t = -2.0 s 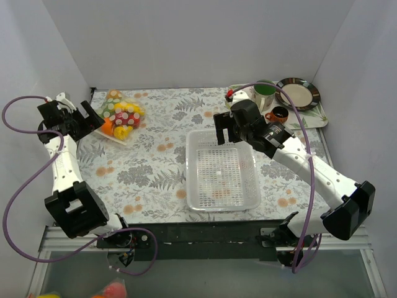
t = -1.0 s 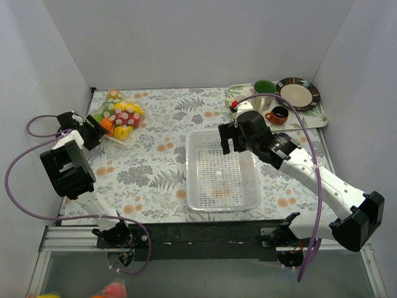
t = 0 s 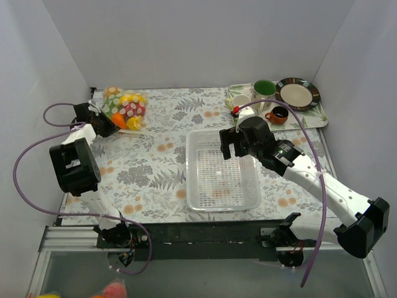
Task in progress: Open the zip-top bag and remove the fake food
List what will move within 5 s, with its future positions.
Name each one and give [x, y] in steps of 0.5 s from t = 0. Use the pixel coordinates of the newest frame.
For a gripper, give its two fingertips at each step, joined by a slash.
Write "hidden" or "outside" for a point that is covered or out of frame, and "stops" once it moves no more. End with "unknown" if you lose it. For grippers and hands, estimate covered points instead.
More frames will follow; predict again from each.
polka-dot zip-top bag of fake food: [124, 111] [124, 111] [124, 111] [124, 111] [123, 108] [124, 108] [145, 130] [147, 146] [150, 153] [152, 156] [154, 158]
fake orange: [118, 121] [118, 121] [118, 121] [118, 120] [119, 116] [121, 112] [135, 118] [142, 136] [147, 143] [150, 147] [154, 149]
round green fake fruit: hidden hidden hidden hidden hidden [105, 114] hidden [122, 143] [126, 149] [129, 152] [132, 155]
robot's left gripper: [120, 128]/[120, 128] [110, 116]/[130, 113] [99, 125]/[118, 133] [101, 120]/[116, 132] [113, 116]/[123, 126] [119, 115]/[120, 116] [129, 111]/[130, 111] [139, 133]/[139, 134] [143, 139]/[143, 139] [145, 141]/[146, 142] [131, 124]/[147, 137]
robot's right gripper: [221, 148]/[242, 140] [215, 150]/[235, 142] [216, 151]/[236, 142] [214, 151]/[234, 143] [215, 151]/[234, 143] [215, 150]/[234, 142] [205, 150]/[222, 139] [178, 145]/[189, 127] [161, 138]/[170, 120] [156, 144]/[160, 130] [161, 140]/[161, 140]

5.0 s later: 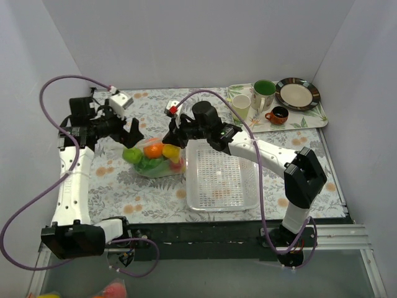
polka-dot zip-top bag of fake food: [154, 158] [171, 153] [172, 155] [172, 160] [172, 162] [165, 156] [153, 149] [153, 151] [153, 154] [157, 156] [162, 155]
fake orange: [154, 150] [172, 144] [173, 146] [171, 151] [169, 154] [165, 149] [157, 145] [158, 147] [155, 151] [160, 152] [164, 151]
round green fake fruit: [132, 155] [151, 140] [152, 142] [150, 149] [149, 152] [146, 143] [138, 136] [138, 138] [137, 140] [140, 142] [144, 140]
white plastic basket: [223, 170] [234, 171] [236, 171] [240, 171] stops
robot's left gripper: [126, 122]/[143, 135] [107, 133]/[118, 140] [127, 144]/[133, 154] [130, 138]/[136, 150] [135, 134]/[139, 145] [135, 130]/[136, 131] [133, 129]/[134, 130] [133, 127]/[134, 128] [134, 127]/[135, 129] [137, 127]/[143, 142] [144, 127]/[148, 140]
robot's right gripper: [163, 140]/[163, 140] [182, 137]/[182, 137] [181, 138]/[181, 138] [177, 143]/[177, 143] [173, 145]/[173, 145] [174, 145]/[174, 145] [159, 139]/[168, 118] [142, 151]/[145, 133] [145, 138]/[145, 138] [149, 139]/[149, 139] [152, 141]/[152, 141]

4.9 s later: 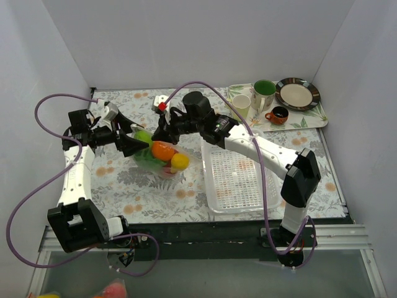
fake orange: [163, 150] [167, 152] [170, 154] [169, 156] [167, 158] [166, 156] [167, 160] stops
round green fake fruit: [143, 140] [147, 141] [150, 143] [149, 145] [148, 145] [148, 146] [149, 151] stops
robot's left gripper: [144, 128]/[149, 143] [145, 129]/[147, 138] [144, 127]/[148, 140] [144, 127]/[148, 140] [149, 133]/[149, 134] [149, 136]/[149, 136] [150, 140]/[150, 141] stops
robot's right gripper: [151, 138]/[151, 138] [156, 142]/[156, 142] [159, 139]/[159, 139] [158, 142]/[158, 142] [158, 145]/[158, 145] [158, 145]/[163, 130] [145, 138]/[149, 123] [146, 137]/[147, 130] [144, 134]/[144, 131] [143, 138]/[145, 131] [146, 140]/[147, 137]

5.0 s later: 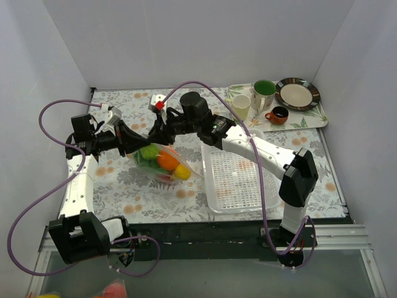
polka-dot zip-top bag of fake food: [163, 161] [163, 161] [163, 161] [163, 161] [163, 161] [163, 161] [163, 161] [161, 160] [155, 154] [142, 147] [132, 135]
fake orange: [167, 160] [167, 160] [167, 160] [167, 160] [167, 160] [167, 160] [167, 160] [167, 158] [161, 152] [148, 145] [140, 130]
round green fake fruit: [149, 151] [149, 151] [149, 151] [149, 151] [149, 151] [149, 151] [149, 151] [149, 149] [143, 143] [130, 134] [120, 124]
robot's left gripper: [150, 141]/[150, 142] [150, 141]/[151, 142] [150, 142]/[151, 142] [150, 142]/[151, 142] [150, 141]/[151, 142] [150, 142]/[151, 142] [150, 142]/[151, 143] [150, 139]/[150, 140] [144, 132]/[144, 132] [126, 121]/[126, 121] [119, 114]/[119, 114]
robot's right gripper: [146, 140]/[147, 137] [145, 141]/[146, 135] [143, 136]/[143, 131] [142, 138]/[144, 130] [143, 137]/[144, 132] [144, 139]/[145, 135] [144, 137]/[145, 136] [152, 141]/[153, 141] [166, 150]/[166, 149] [178, 161]/[179, 160] [174, 140]/[174, 139]

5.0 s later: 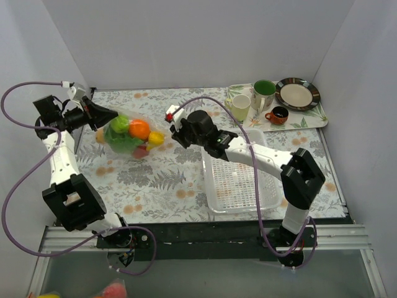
polka-dot zip-top bag of fake food: [131, 134] [149, 145] [155, 151] [155, 170] [154, 173] [154, 173] [153, 173] [152, 171] [151, 170] [155, 169] [155, 168]
fake orange: [139, 129] [152, 140] [160, 148] [166, 180] [172, 185] [169, 185] [166, 182] [163, 180] [160, 178] stops
round green fake fruit: [120, 124] [134, 143] [143, 155] [151, 191] [155, 195] [154, 194] [153, 193] [151, 192] [149, 190] stops
robot's left gripper: [118, 112]/[118, 113] [127, 132]/[129, 135] [136, 152]/[142, 160] [127, 129]/[133, 139] [129, 141]/[137, 146] [134, 141]/[144, 146] [132, 147]/[144, 154] [149, 152]/[150, 153] stops
robot's right gripper: [173, 136]/[173, 135] [182, 140]/[183, 140] [190, 163]/[192, 161] [187, 166]/[194, 159] [188, 186]/[191, 181] [181, 206]/[187, 193] [175, 192]/[184, 179] [166, 188]/[175, 175] [162, 186]/[172, 173] [163, 186]/[171, 171] [161, 184]/[167, 173]

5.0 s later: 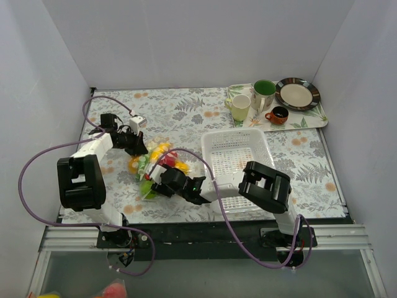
fake orange: [159, 176] [178, 170] [227, 155] [223, 164] [231, 168] [231, 168] hidden [230, 169] stops
round green fake fruit: [148, 189] [159, 182] [162, 186] [162, 186] [162, 186] [161, 186] [180, 165] [213, 143] hidden [246, 148] [246, 148]
robot's left gripper: [147, 152]/[148, 153] [140, 150]/[141, 150] [140, 154]/[141, 154] [139, 154]/[139, 154] stops
robot's right gripper: [161, 185]/[167, 173] [177, 179]/[186, 168] [225, 149]/[239, 144] [204, 155]/[223, 144] [170, 191]/[181, 174] [153, 192]/[164, 174] [164, 190]/[169, 182] [207, 151]/[220, 145] [235, 149]/[255, 144] [189, 169]/[197, 161] [163, 185]/[170, 173]

